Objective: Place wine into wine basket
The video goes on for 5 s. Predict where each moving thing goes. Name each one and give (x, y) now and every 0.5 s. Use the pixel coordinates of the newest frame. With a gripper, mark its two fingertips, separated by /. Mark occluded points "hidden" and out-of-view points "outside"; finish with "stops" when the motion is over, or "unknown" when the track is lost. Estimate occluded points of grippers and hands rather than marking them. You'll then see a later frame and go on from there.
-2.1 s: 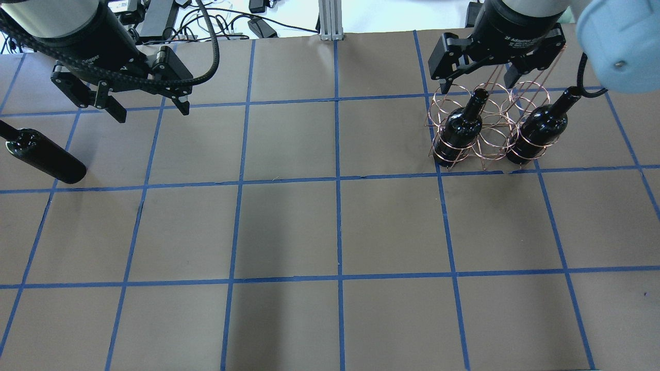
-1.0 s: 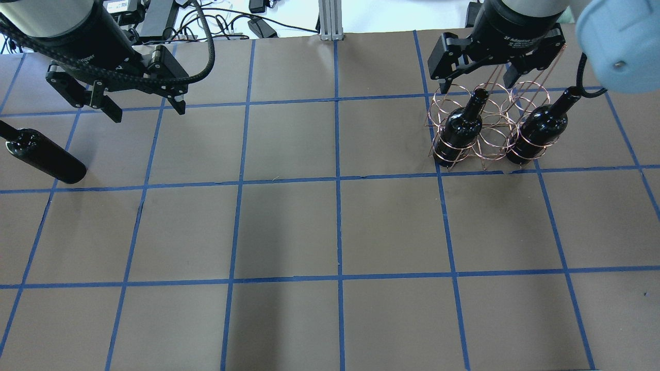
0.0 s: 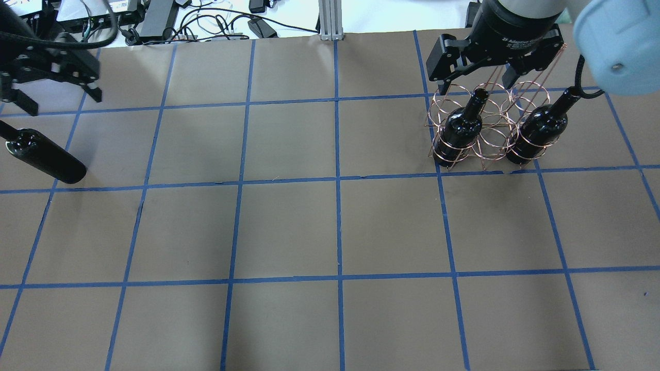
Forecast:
dark wine bottle: (42, 154) (42, 154) (42, 154) (42, 154) (42, 154) (42, 154) (42, 154) (42, 153) (48, 143) (77, 129) (133, 142)
robot's left gripper: (28, 110)/(84, 97) outside/(16, 98) outside/(1, 106) outside/(12, 113) outside/(27, 117) outside/(26, 119) (0, 125)/(24, 122) (6, 124)/(20, 122) (8, 115)/(22, 113) (46, 95)/(61, 92) (114, 95)/(130, 91)

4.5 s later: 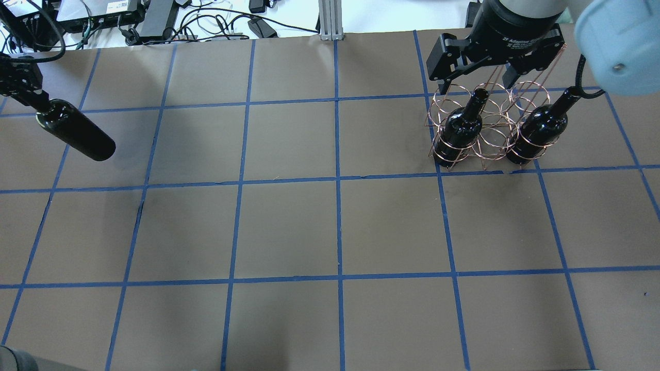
dark wine bottle: (72, 128) (129, 141) (185, 155) (228, 194) (232, 215) (235, 231) (235, 235) stops
robot's left gripper: (42, 95)/(57, 93) (107, 94)/(123, 91) (178, 124)/(194, 119) (204, 166)/(220, 163) (215, 193)/(231, 190) (214, 202)/(230, 200) (216, 204)/(232, 202) (215, 203)/(231, 201) (217, 203)/(233, 200) (217, 203)/(234, 200) (207, 195)/(240, 189)

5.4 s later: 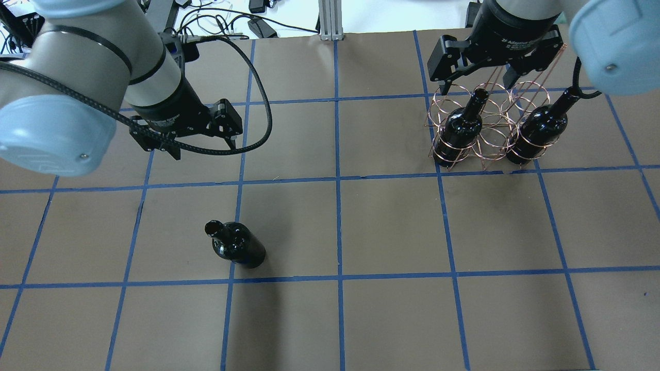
dark wine bottle: (237, 243) (237, 242) (237, 241) (237, 240) (237, 240) (237, 240) (237, 240) (238, 238) (239, 236) (269, 208) (406, 162)
robot's left gripper: (185, 156)/(233, 147) (113, 109)/(165, 98) (41, 104)/(94, 93) (18, 111)/(73, 99) (20, 118)/(76, 107) (22, 119)/(77, 108) (23, 119)/(78, 108) (26, 119)/(80, 108) (27, 119)/(81, 108) (28, 120)/(82, 109) (62, 114)/(116, 104)
robot's right gripper: (445, 88)/(505, 83) (437, 88)/(495, 89) (377, 90)/(433, 102) (283, 115)/(336, 135) (209, 156)/(257, 178) (191, 196)/(236, 213) (210, 217)/(248, 229) (213, 218)/(246, 228) (222, 216)/(239, 221) (252, 179)/(269, 184) (392, 129)/(413, 129)

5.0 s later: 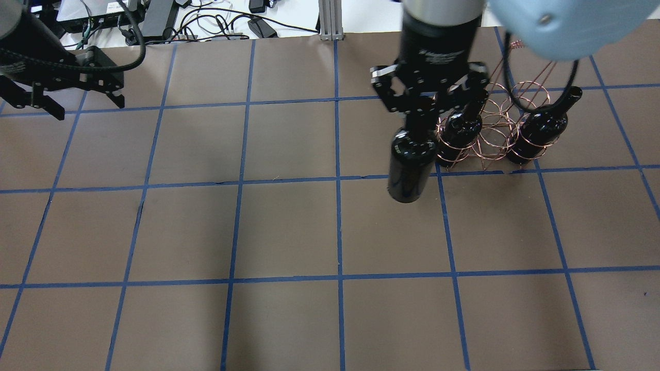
dark wine bottle: (411, 161) (462, 141) (512, 121) (527, 101) (521, 104) (516, 108) (509, 117) (502, 125) stops
robot's left gripper: (64, 114)/(118, 103) (121, 114)/(176, 105) (131, 115)/(186, 106) (131, 117)/(186, 109) (133, 118)/(188, 111) (132, 117)/(187, 109) (130, 117)/(186, 110) (131, 118)/(187, 110) (130, 117)/(185, 110) stops
robot's right gripper: (398, 128)/(419, 128) (537, 103)/(557, 99) (562, 73)/(581, 68) (548, 64)/(566, 60) (541, 72)/(558, 69) (536, 74)/(553, 70) (526, 80)/(542, 77) (517, 89)/(532, 87) (515, 74)/(552, 67) (523, 74)/(580, 64) (488, 93)/(549, 86)

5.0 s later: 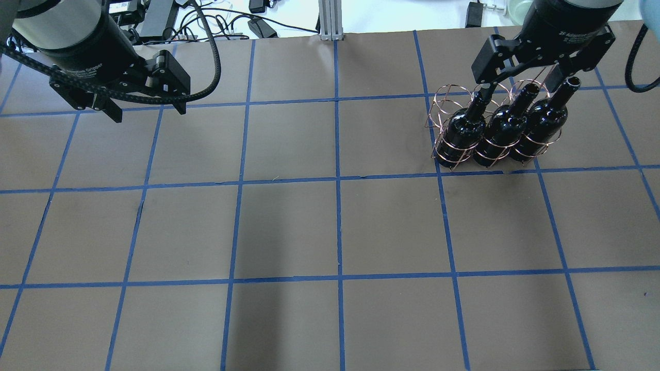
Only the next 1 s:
robot's right gripper: (488, 93)/(549, 86) (483, 94)/(545, 93) (462, 96)/(524, 95)

